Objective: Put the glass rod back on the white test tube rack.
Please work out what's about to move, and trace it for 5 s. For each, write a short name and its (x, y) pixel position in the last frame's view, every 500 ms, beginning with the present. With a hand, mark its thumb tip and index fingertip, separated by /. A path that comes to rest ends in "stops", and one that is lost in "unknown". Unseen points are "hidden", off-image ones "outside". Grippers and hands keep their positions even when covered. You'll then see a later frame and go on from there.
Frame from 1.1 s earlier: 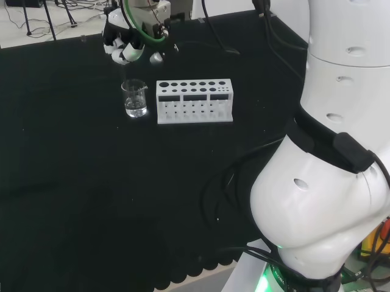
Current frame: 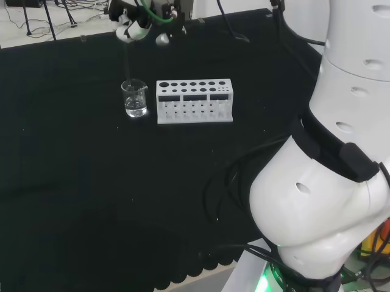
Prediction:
clear glass rod: (127, 57) (146, 40) (180, 33) (204, 35) (201, 44) (202, 49) (202, 54) (202, 54) (203, 55) (203, 59) (203, 65)
five-fingered robot hand: (124, 35)/(124, 23) (144, 18)/(144, 6) (180, 10)/(181, 1) (203, 13)/(205, 3) (201, 21)/(203, 9) (201, 26)/(204, 14) (202, 31)/(204, 18) (202, 31)/(204, 18) (203, 33)/(205, 20) (203, 38)/(205, 25) (203, 44)/(205, 32)

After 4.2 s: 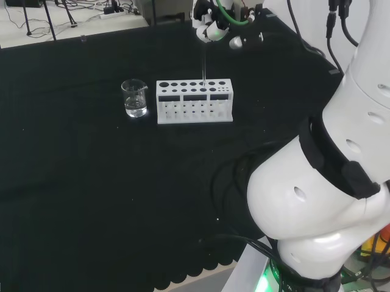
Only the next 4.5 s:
clear glass rod: (204, 56) (203, 62) (203, 68) (204, 73) (204, 75) (203, 74) (204, 75) (203, 75) (202, 75) (200, 75)
five-fingered robot hand: (203, 34)/(205, 21) (203, 40)/(205, 28) (202, 47)/(204, 34) (204, 52)/(206, 40) (204, 55)/(205, 43) (202, 54)/(204, 42) (203, 54)/(205, 42) (205, 55)/(205, 42) (207, 56)/(202, 41) (209, 58)/(200, 40)

